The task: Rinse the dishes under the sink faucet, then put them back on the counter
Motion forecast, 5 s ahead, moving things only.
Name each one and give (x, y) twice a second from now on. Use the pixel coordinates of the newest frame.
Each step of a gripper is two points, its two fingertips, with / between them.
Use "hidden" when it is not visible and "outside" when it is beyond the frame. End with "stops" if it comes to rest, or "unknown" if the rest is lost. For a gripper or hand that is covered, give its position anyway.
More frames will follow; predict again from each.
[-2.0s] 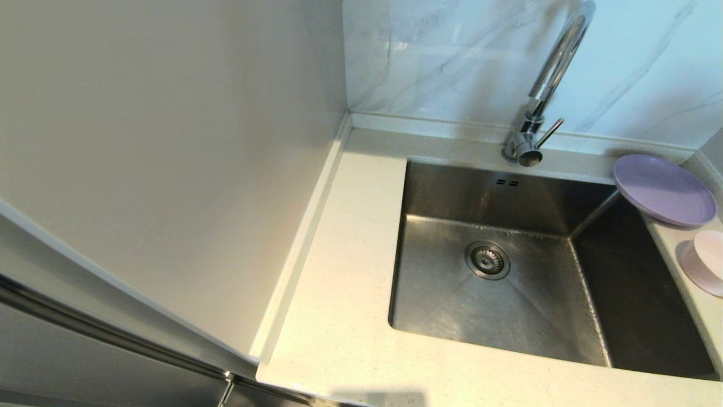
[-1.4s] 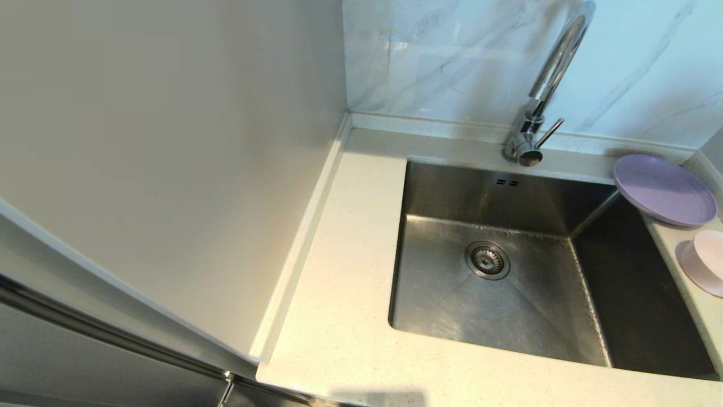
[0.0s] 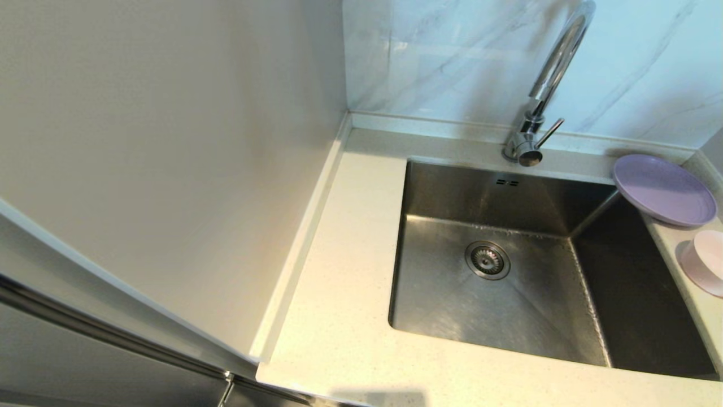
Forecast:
robot's right gripper: outside outside outside outside outside outside outside (687, 161)/(687, 163) (654, 185)/(654, 186) (666, 217)/(666, 218) (670, 240)/(671, 241)

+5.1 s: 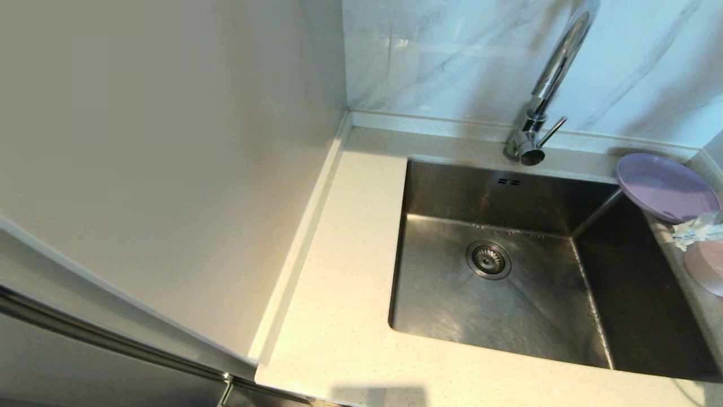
robot's right gripper: (670, 239)/(671, 240) (650, 185)/(650, 186) (623, 125)/(623, 126) (616, 99)/(615, 100) (594, 126)/(594, 127) (575, 117)/(574, 118) (571, 119)/(570, 120) (558, 122)/(557, 124) (551, 124)/(550, 125) (557, 129)/(557, 130) (592, 132)/(592, 134)

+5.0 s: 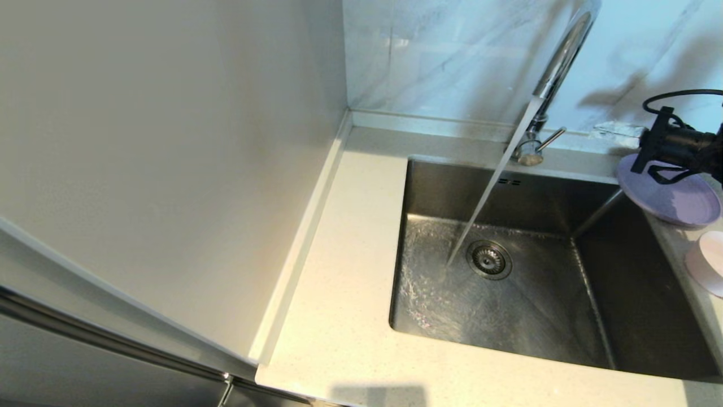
robot's right gripper: (592, 132)/(592, 134) (644, 142)/(643, 143) (663, 237)/(663, 238) (714, 258)/(715, 258) outside (717, 276)/outside (659, 265)/(697, 241) (621, 226)/(671, 200) (607, 214)/(656, 187) stops

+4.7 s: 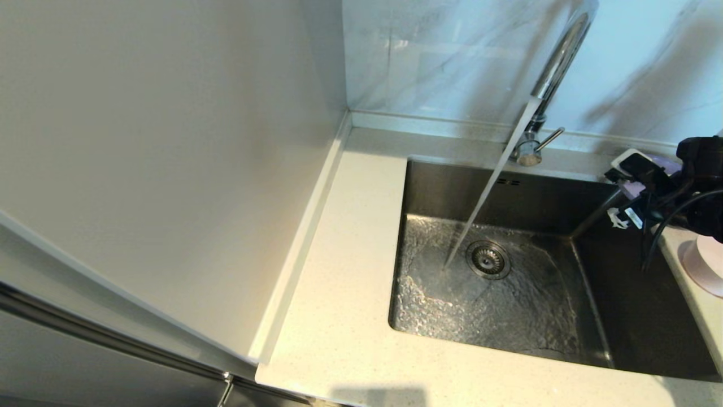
purple plate: (667, 190) (667, 190) (670, 182) (676, 162) (669, 158) (662, 175) (675, 250) (674, 290) (640, 262) (588, 225) (528, 195)
robot's right gripper: (613, 215)/(660, 186) (611, 214)/(655, 189) (629, 197)/(637, 192) (636, 185)/(637, 184) (640, 169)/(641, 168) (648, 211)/(649, 210) (710, 332)/(709, 330) outside (639, 244)/(640, 243) (542, 181)/(544, 181) (480, 165)/(481, 165)

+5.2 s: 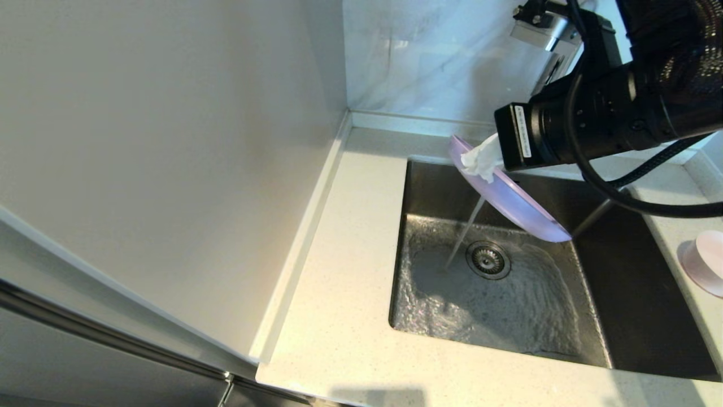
purple plate: (508, 191) (506, 197) (540, 199) (576, 199) (612, 200) (632, 239) (591, 238) (539, 204) (541, 193) (543, 182) (594, 202)
robot's right gripper: (467, 163)/(469, 163) (469, 171)/(470, 171) (505, 162)/(506, 162) (561, 174)/(562, 174) (585, 159)/(586, 159) (608, 163)/(608, 164) (558, 155)/(559, 157) (524, 132)/(524, 134) (543, 118)/(543, 120) (551, 118)/(551, 120) (586, 117)/(586, 119)

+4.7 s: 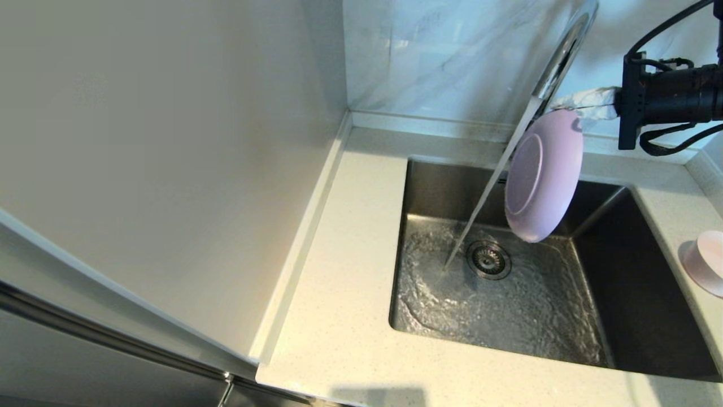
purple plate: (543, 176) (638, 224) (660, 212) (678, 197) (666, 183) (647, 170) (662, 166) (673, 177) (672, 183) stops
robot's right gripper: (554, 113)/(554, 115) (625, 156)/(625, 157) (704, 238)/(705, 239) (683, 214)/(683, 213) (646, 171)/(647, 171) (620, 183)/(621, 182) (636, 186)/(636, 186) (645, 196)/(646, 196) (641, 200)/(660, 185) (659, 189)/(694, 168) (708, 199)/outside

